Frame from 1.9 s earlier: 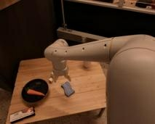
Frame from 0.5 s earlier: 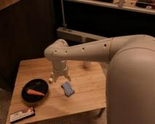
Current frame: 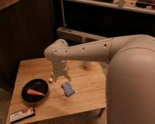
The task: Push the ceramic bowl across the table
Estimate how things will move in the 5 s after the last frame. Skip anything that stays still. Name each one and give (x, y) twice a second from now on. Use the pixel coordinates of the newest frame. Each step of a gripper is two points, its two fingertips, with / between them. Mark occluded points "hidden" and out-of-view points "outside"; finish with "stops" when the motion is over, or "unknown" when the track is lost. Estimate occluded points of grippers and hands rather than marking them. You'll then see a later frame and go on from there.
robot's right gripper: (54, 80)/(69, 79) (54, 80)/(69, 79) (54, 80)/(69, 79) (54, 80)/(69, 79) (54, 80)/(69, 79) (54, 80)/(69, 79) (54, 80)/(69, 79) (47, 79)/(60, 78) (35, 78)/(37, 78) (23, 78)/(24, 78) (14, 81)/(15, 80)

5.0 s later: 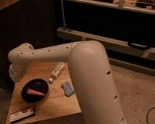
black ceramic bowl: (35, 91) (35, 91) (35, 91) (35, 91) (35, 91) (35, 91) (35, 91) (36, 91) (40, 92) (46, 96) (49, 98)
orange carrot: (35, 93) (35, 93) (35, 93) (35, 93) (35, 93) (35, 92) (36, 92) (37, 92) (40, 92) (46, 96) (49, 99)
robot's right gripper: (14, 81)/(15, 80) (12, 83)/(13, 82) (16, 82)/(17, 81) (19, 83)/(20, 82) (17, 85)/(18, 84) (15, 87)/(16, 87) (16, 90)/(17, 90) (17, 91)/(18, 90) (22, 90)/(23, 90) (33, 88)/(34, 87) (38, 88)/(39, 87)

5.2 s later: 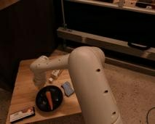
black ceramic bowl: (49, 99) (53, 102) (56, 105) (57, 106) (59, 108) stops
orange carrot: (49, 99) (53, 103) (56, 105) (57, 107) (59, 108) stops
robot's right gripper: (38, 89)/(39, 88) (40, 91)/(41, 90) (44, 94)/(44, 93) (47, 95)/(48, 95) (47, 97)/(50, 94) stops

